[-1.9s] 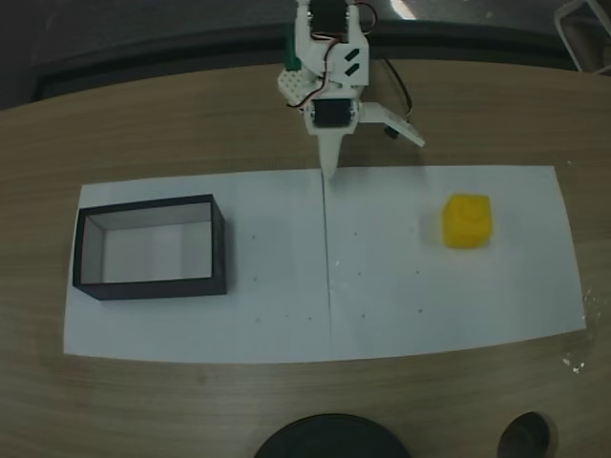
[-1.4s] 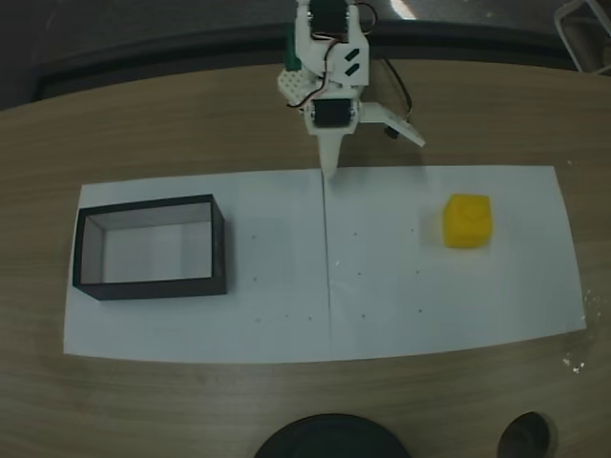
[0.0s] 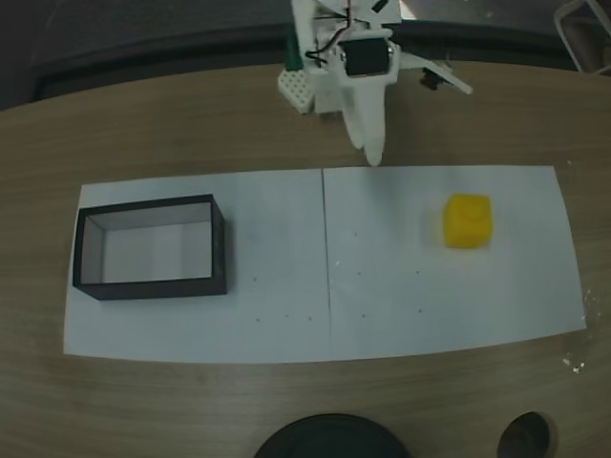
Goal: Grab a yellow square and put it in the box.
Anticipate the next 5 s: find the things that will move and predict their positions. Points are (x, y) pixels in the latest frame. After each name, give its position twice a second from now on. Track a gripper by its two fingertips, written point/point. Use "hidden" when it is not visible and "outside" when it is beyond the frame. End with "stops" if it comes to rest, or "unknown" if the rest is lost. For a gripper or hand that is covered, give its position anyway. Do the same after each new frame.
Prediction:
yellow block: (467, 221) (467, 221) (467, 221) (467, 221) (467, 221) (467, 221) (467, 221) (447, 217) (441, 222) (441, 233) (398, 250)
white robot gripper: (374, 164)/(359, 147) (450, 155)/(413, 124) (493, 144)/(420, 116) (513, 169)/(431, 138) (517, 218)/(446, 181) (495, 239)/(434, 188) (498, 239)/(440, 194) (476, 212)/(448, 190) (476, 224)/(442, 196) (489, 261)/(434, 211) (431, 280)/(391, 231)

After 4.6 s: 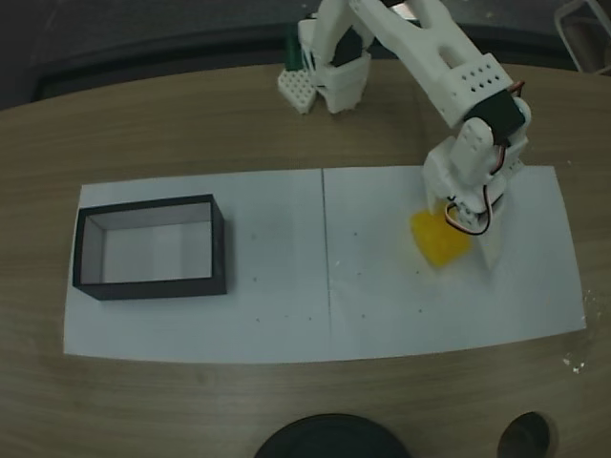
yellow block: (441, 236) (387, 254) (334, 272) (255, 269) (136, 232) (148, 244) (152, 251) stops
white robot gripper: (492, 268)/(432, 214) (416, 283)/(381, 236) (340, 297)/(330, 258) (244, 288)/(255, 256) (117, 242)/(147, 219) (186, 237)/(209, 219) (301, 221)/(302, 211) (327, 140)/(327, 135) (325, 154)/(325, 148) (326, 173)/(326, 167) (333, 183)/(333, 177)

